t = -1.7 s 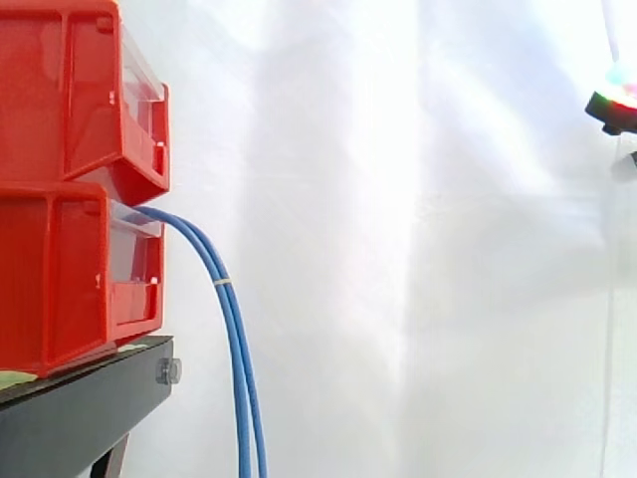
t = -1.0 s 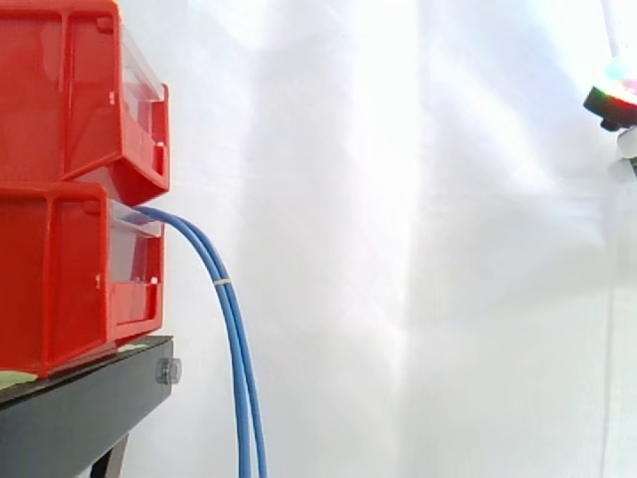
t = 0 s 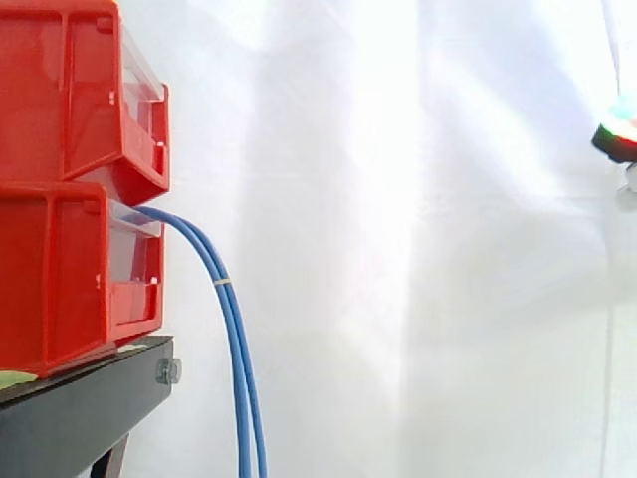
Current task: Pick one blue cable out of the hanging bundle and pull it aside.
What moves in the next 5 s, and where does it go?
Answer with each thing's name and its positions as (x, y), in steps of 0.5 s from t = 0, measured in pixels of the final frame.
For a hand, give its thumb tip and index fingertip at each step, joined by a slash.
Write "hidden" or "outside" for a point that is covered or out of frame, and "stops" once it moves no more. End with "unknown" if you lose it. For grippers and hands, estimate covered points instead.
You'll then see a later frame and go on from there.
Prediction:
five-fingered robot hand: (635, 55)/(615, 119) (606, 131)/(537, 200) (575, 207)/(460, 281) (512, 216)/(422, 278) (469, 226)/(379, 294) (415, 292)/(305, 378) (370, 318)/(260, 403) (344, 301)/(249, 370) (272, 315)/(161, 390) (272, 316)/(166, 405) (272, 309)/(173, 404)

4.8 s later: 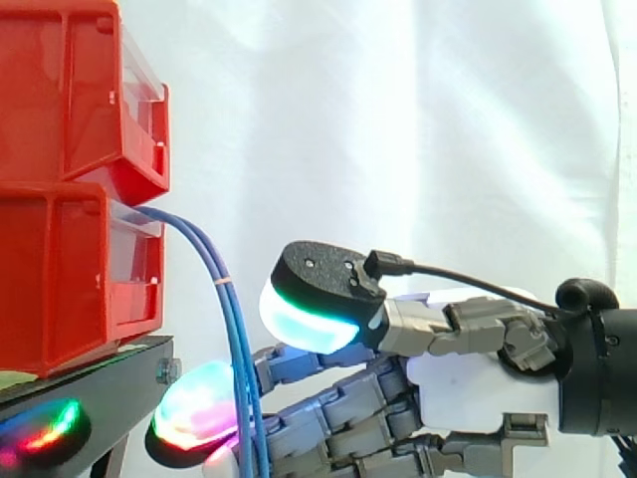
blue cable with tape mark: (236, 311) (246, 309) (257, 308) (272, 302) (289, 296) (305, 289) (332, 259) (339, 237) (342, 226) stops
blue cable: (228, 313) (237, 312) (247, 311) (261, 307) (275, 302) (290, 298) (317, 265) (329, 244) (335, 236) (330, 238) (326, 239)
blue cable: (232, 313) (243, 311) (255, 309) (271, 304) (288, 297) (305, 291) (335, 264) (341, 243) (344, 232) (343, 229) (342, 226)
five-fingered robot hand: (273, 317)/(168, 414) (270, 297)/(181, 389) (267, 277)/(194, 364) (273, 269)/(210, 344) (281, 264)/(227, 325) (289, 260)/(244, 306) (312, 229)/(270, 264) (320, 210)/(278, 238) (325, 204)/(283, 225) (327, 205)/(286, 221) (330, 206)/(289, 218)

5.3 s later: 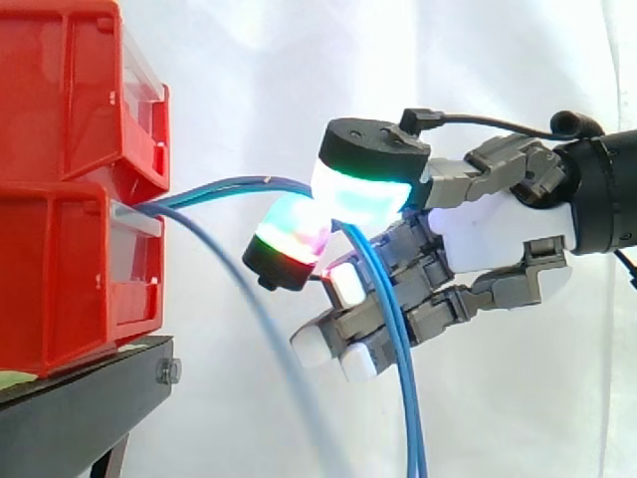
blue cable with tape mark: (342, 221) (344, 221) (350, 215) (350, 215) (350, 215) (349, 214) (347, 209) (344, 203) (344, 201) (351, 211) (355, 216)
blue cable: (259, 311) (234, 313) (227, 312) stops
blue cable: (343, 225) (354, 231) (359, 223) (359, 222) (358, 221) (357, 219) (354, 215) (351, 211) (351, 210) (362, 221) (369, 225)
five-fingered robot hand: (332, 209)/(290, 216) (310, 155)/(288, 218) (317, 165)/(296, 208) (317, 161)/(297, 207) (318, 157)/(298, 207) (321, 158)/(298, 205) (334, 178)/(298, 199) (348, 199)/(297, 194) (357, 207)/(297, 191) (348, 165)/(296, 199) (334, 170)/(296, 201)

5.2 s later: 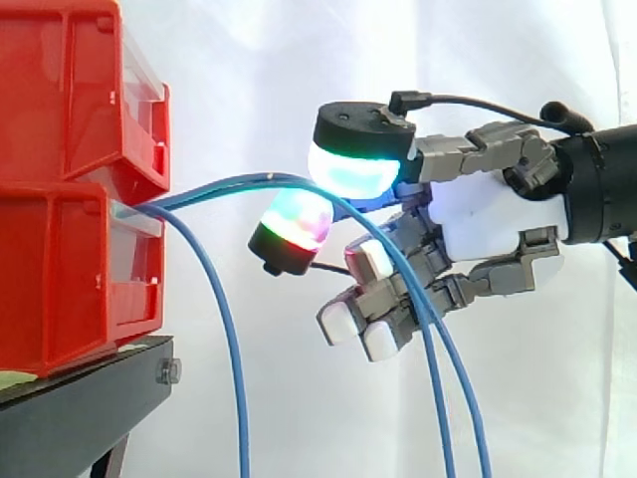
blue cable with tape mark: (356, 217) (348, 213) (357, 212) (362, 215) (368, 221) (384, 228) (409, 232) (366, 230) (367, 229) (374, 227) (371, 214)
blue cable: (370, 226) (353, 219) (368, 221) (376, 226) (383, 233) (401, 237) (436, 240) (392, 244) (391, 243) (396, 238) (299, 279)
five-fingered robot hand: (331, 181)/(299, 201) (339, 186)/(302, 195) (342, 184)/(302, 193) (341, 186)/(302, 197) (342, 192)/(304, 205) (354, 203)/(313, 214) (349, 205)/(316, 221) (349, 212)/(316, 224) (356, 213)/(317, 221) (346, 205)/(313, 219) (350, 190)/(316, 205)

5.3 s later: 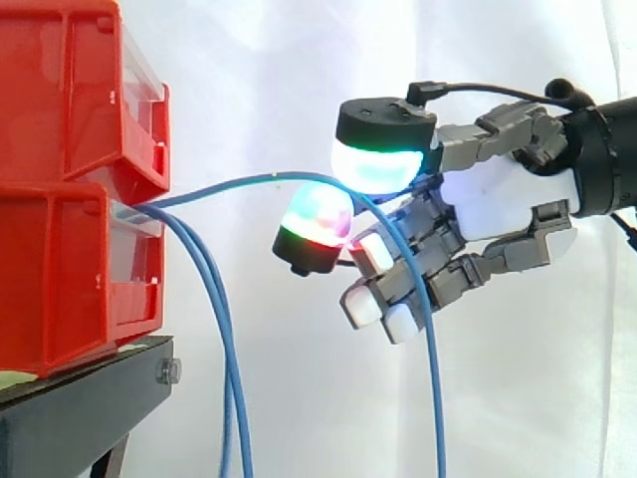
blue cable with tape mark: (368, 204) (396, 207) (413, 214) (386, 231) (383, 257) (369, 263) (351, 264) (345, 266) stops
blue cable: (221, 316) (218, 316) (214, 316) (211, 317) (210, 318) stops
five-fingered robot hand: (354, 180)/(318, 195) (363, 184)/(331, 200) (373, 192)/(343, 208) (386, 219)/(353, 233) (396, 252)/(361, 261) (395, 271)/(357, 277) (390, 287)/(350, 290) (388, 294)/(347, 295) stops

